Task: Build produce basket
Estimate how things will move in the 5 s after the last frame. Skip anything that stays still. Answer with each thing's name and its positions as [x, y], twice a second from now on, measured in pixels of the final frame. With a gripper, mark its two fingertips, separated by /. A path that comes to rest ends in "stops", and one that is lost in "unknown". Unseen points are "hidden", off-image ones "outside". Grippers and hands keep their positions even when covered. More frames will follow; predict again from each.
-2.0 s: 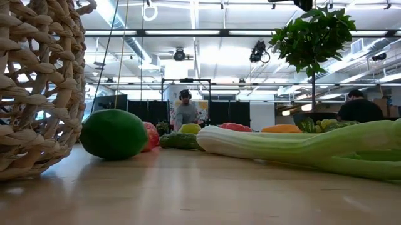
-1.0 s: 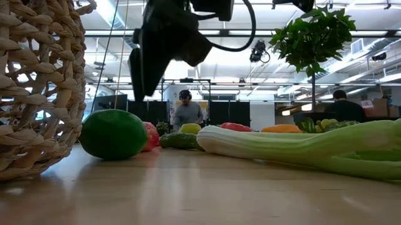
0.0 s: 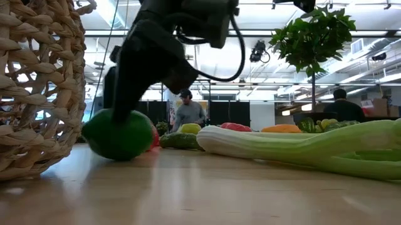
green lime: [118, 134] [133, 128] [145, 86] hidden hidden hidden hidden hidden [15, 114] [18, 119] [20, 119]
left gripper: [118, 124]/[108, 125] [149, 121]/[130, 120] [158, 76]/[140, 77] outside outside outside outside outside outside outside outside
right gripper: [274, 2]/[276, 1] [274, 2]/[276, 1] [274, 2]/[276, 1] [274, 2]/[276, 1] [273, 4]/[276, 2] [273, 6]/[275, 4] [273, 8]/[276, 6] [280, 15]/[283, 13] [286, 40]/[290, 38] [286, 88]/[282, 84] [294, 122]/[281, 121]

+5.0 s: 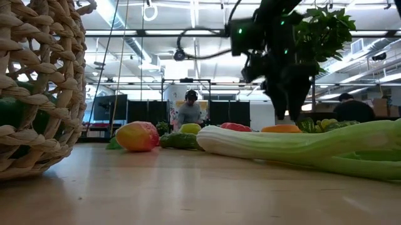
orange sweet potato: [283, 134] [283, 134] [283, 132] [278, 104] [228, 18] hidden hidden hidden hidden hidden hidden
right gripper: [294, 122]/[281, 121] [288, 136]/[275, 133] [289, 139]/[277, 136] [276, 104]/[270, 101] outside outside outside outside outside outside outside

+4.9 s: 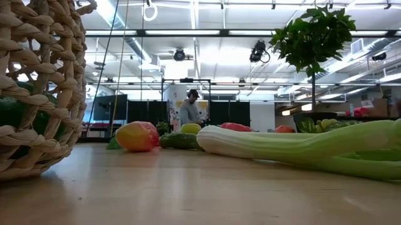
dark purple eggplant: hidden hidden hidden hidden hidden hidden hidden hidden [299, 124] [286, 107] hidden
right gripper: outside outside outside outside [266, 55]/[257, 54] [312, 85]/[298, 84] [330, 109]/[314, 107] [329, 129]/[313, 127] [320, 134]/[308, 132] [290, 111]/[284, 109] outside

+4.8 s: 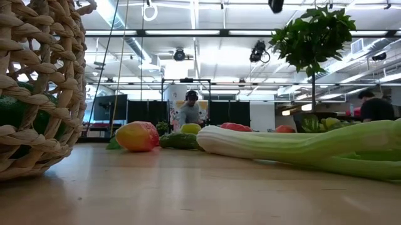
right gripper: outside outside outside outside outside outside outside outside [241, 4]/[246, 4] [244, 13]/[250, 12] [248, 21]/[254, 20]

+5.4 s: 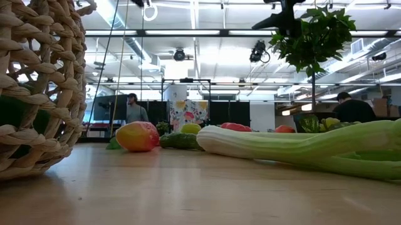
red carrot with green leaves: [142, 141] [140, 141] [138, 141] [136, 141] [124, 139] [124, 139] [124, 139] [124, 139] [127, 139] [149, 97] [171, 54]
left gripper: [142, 8]/[136, 2] [150, 52]/[140, 47] [157, 95]/[143, 92] [165, 139]/[147, 137] [162, 136]/[145, 133] [152, 137]/[136, 134] [148, 143]/[134, 139] [145, 145]/[134, 141] [143, 145]/[135, 142] [161, 99]/[152, 97] [179, 54]/[169, 52]
right gripper: [251, 28]/[257, 27] [258, 26]/[263, 34] [264, 25]/[268, 41] [270, 23]/[274, 49] [266, 30]/[273, 53] [263, 36]/[272, 57] [265, 34]/[272, 56] [266, 29]/[273, 53] [266, 31]/[273, 54] [267, 28]/[274, 53] [269, 26]/[274, 52]

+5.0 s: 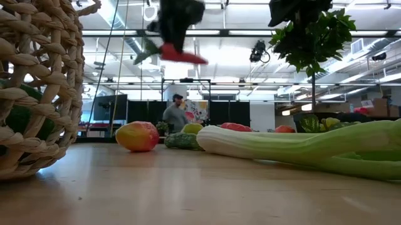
left gripper: [179, 54]/[169, 52] outside outside outside outside outside outside [170, 54]/[150, 60] [164, 60]/[144, 63] [154, 70]/[136, 69] [150, 69]/[132, 66]
right gripper: [269, 26]/[274, 52] [276, 29]/[281, 45] [284, 32]/[288, 38] [273, 20]/[279, 21] [265, 7]/[270, 6] [261, 2]/[266, 1] outside outside outside outside outside

